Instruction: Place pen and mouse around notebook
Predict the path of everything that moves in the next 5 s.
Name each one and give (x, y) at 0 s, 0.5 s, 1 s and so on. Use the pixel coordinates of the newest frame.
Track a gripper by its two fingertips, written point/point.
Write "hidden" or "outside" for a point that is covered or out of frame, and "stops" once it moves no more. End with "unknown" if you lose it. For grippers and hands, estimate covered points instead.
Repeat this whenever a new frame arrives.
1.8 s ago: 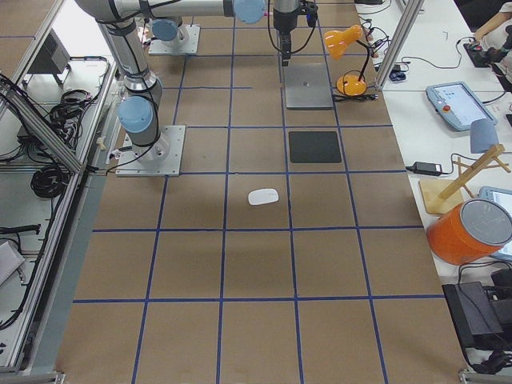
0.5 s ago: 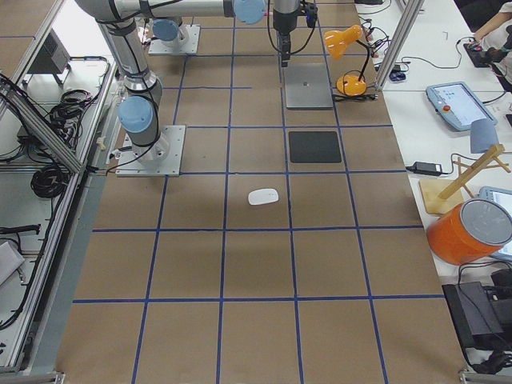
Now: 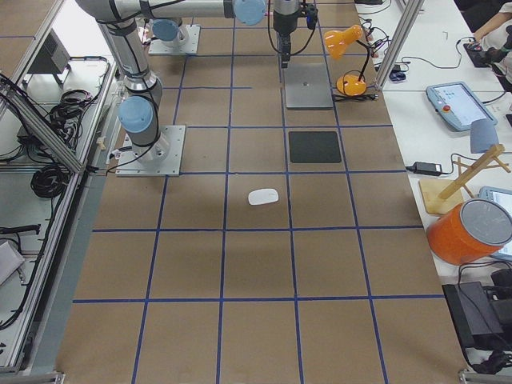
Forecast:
white computer mouse: (263, 197) (263, 197) (263, 197) (263, 197) (263, 197) (263, 197) (263, 197) (269, 192) (277, 187) (294, 163) (305, 147)
pink pen: hidden hidden (261, 14) (261, 14) (261, 14) (261, 14) (261, 14) (261, 14) (261, 14) (268, 13) (274, 19)
robot's left gripper: outside outside outside outside outside/(268, 2) (263, 7)/(264, 14) (263, 13)/(263, 17) (263, 14)/(263, 17) (263, 15)/(263, 16) (266, 13)/(267, 15) (281, 18)/(282, 19)
robot's right gripper: (283, 52)/(284, 68) (282, 81)/(285, 99) (282, 131)/(289, 150) (280, 176)/(288, 195) (266, 185)/(272, 204) (261, 186)/(266, 206) (259, 188)/(263, 208) (259, 192)/(262, 206) (267, 187)/(270, 200) (290, 159)/(293, 170) (312, 140)/(314, 152)

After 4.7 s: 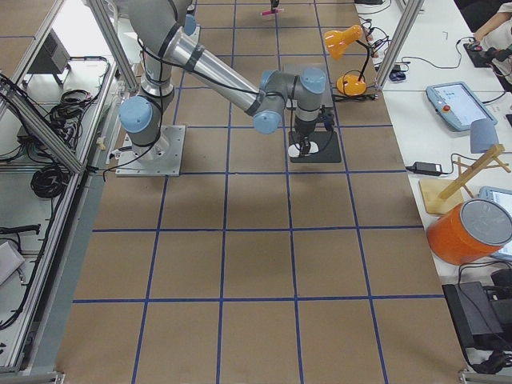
white computer mouse: (303, 149) (306, 146) (309, 143) stops
pink pen: (272, 12) (275, 24) (278, 37) (282, 49) hidden hidden hidden (265, 84) stops
robot's left gripper: (273, 13)/(274, 14) (284, 24)/(285, 26) (284, 42)/(286, 44) (282, 49)/(284, 51) (277, 62)/(280, 63) (271, 73)/(274, 74) (266, 81)/(269, 81) (265, 82)/(268, 83) (265, 82)/(268, 83) (262, 81)/(272, 83) (269, 64)/(283, 70)
robot's right gripper: (299, 146)/(302, 157) (316, 139)/(317, 150) (310, 135)/(311, 146) (308, 136)/(309, 147) (308, 134)/(309, 149) (315, 120)/(317, 137) (313, 82)/(317, 99) (294, 50)/(298, 66) stops

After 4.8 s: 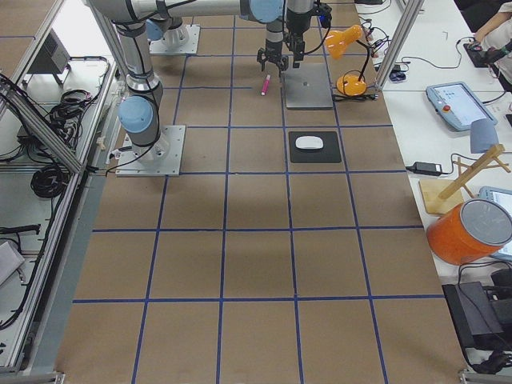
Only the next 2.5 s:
robot's left gripper: (265, 70)/(280, 75) (277, 47)/(287, 55) (284, 21)/(290, 30) (284, 5)/(288, 14) outside outside

